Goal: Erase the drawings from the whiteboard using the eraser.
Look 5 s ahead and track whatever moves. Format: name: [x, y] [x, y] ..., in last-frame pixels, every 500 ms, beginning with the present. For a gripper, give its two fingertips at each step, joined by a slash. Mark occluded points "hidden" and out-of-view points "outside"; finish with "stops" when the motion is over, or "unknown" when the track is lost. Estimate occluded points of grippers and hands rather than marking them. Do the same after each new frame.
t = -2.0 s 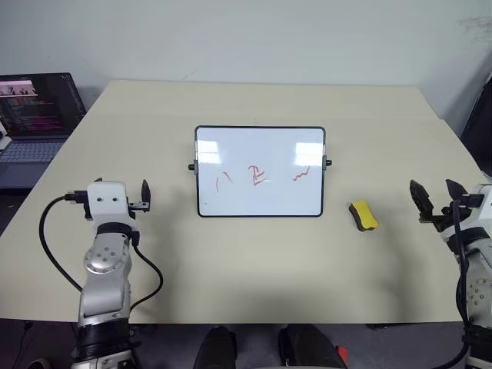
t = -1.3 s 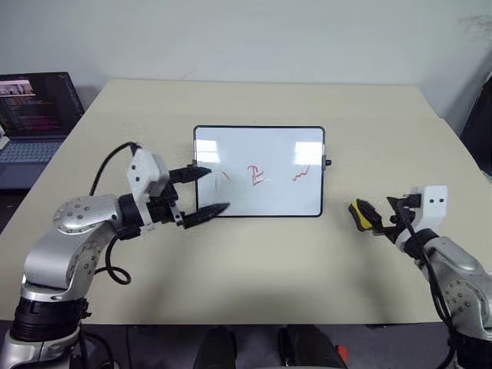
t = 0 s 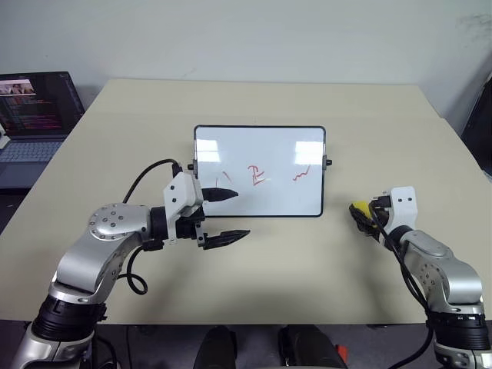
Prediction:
yellow and black eraser: [364, 215] [360, 214] [278, 185] [224, 167] [225, 184] [226, 191] [234, 181] [240, 176] [239, 169] [242, 169] [253, 182]
left gripper: [239, 194]/[251, 231] [211, 207]/[228, 238] [165, 203]/[186, 231] [171, 198]/[190, 227] [180, 196]/[196, 226] [179, 204]/[195, 233] [182, 201]/[198, 231] [186, 202]/[201, 233] [188, 203]/[202, 233] [191, 202]/[205, 232] [195, 199]/[210, 229]
right gripper: [351, 208]/[368, 204] [344, 208]/[364, 204] [259, 185]/[275, 172] [218, 172]/[224, 158] [218, 191]/[221, 177] [220, 198]/[221, 183] [228, 188]/[231, 174] [233, 182]/[236, 168] [232, 176]/[236, 162] [233, 174]/[239, 161] [241, 186]/[252, 174]

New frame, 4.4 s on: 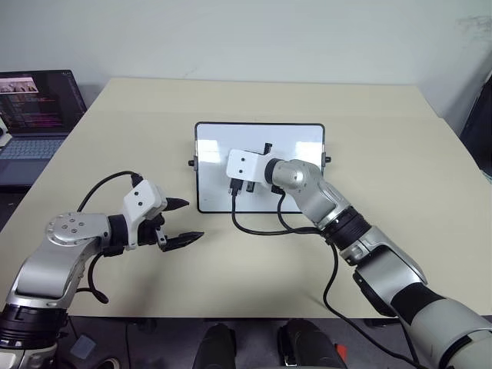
yellow and black eraser: [241, 167] [243, 175] [293, 211] [275, 185] [263, 177] [265, 183] [268, 170] [265, 168] [258, 178] [254, 178] [252, 161]
left gripper: [190, 203]/[204, 233] [194, 201]/[208, 231] [201, 193]/[215, 224] stops
right gripper: [234, 173]/[238, 159] [232, 179]/[241, 167] [278, 214]/[293, 201] [263, 188]/[277, 176] [254, 181]/[264, 169] [255, 187]/[265, 174] [259, 174]/[268, 162] [256, 172]/[265, 160] [250, 184]/[257, 170] [246, 184]/[253, 170] [243, 166]/[251, 153]

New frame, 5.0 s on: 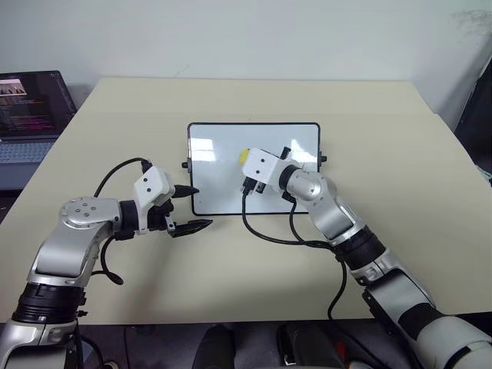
yellow and black eraser: [252, 161] [253, 165] [255, 167] [258, 180] [260, 173] [261, 179] [293, 211] [304, 207] [302, 192] [306, 171] [291, 188]
left gripper: [200, 191]/[214, 221] [200, 191]/[214, 221] [200, 191]/[214, 221] [200, 191]/[214, 221] [200, 191]/[214, 221] [203, 189]/[216, 220] [218, 188]/[229, 221] [232, 186]/[243, 220] [237, 186]/[247, 220] [240, 185]/[251, 220] [238, 189]/[248, 223]
right gripper: [243, 166]/[251, 153] [244, 170]/[252, 157] [246, 171]/[255, 158] [249, 185]/[257, 171] [250, 177]/[259, 164] [249, 181]/[262, 169] [279, 213]/[294, 202] [290, 208]/[306, 197] [290, 193]/[305, 183] [295, 171]/[309, 161] [281, 190]/[294, 179]

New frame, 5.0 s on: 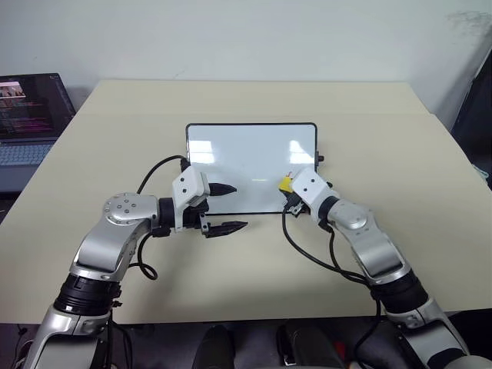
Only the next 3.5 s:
yellow and black eraser: [291, 188] [301, 175] [295, 175] [298, 192] [360, 210] stops
left gripper: [238, 189]/[248, 223] [237, 190]/[248, 223] [237, 191]/[248, 224] [240, 191]/[251, 224] [287, 200]/[291, 238] [308, 201]/[309, 241] [262, 180]/[278, 212] [183, 170]/[220, 181]
right gripper: [281, 190]/[294, 179] [291, 177]/[303, 166] [285, 178]/[298, 166] [288, 192]/[301, 183] [350, 203]/[369, 202] [351, 202]/[370, 201] [341, 203]/[378, 198] [365, 226]/[402, 227]

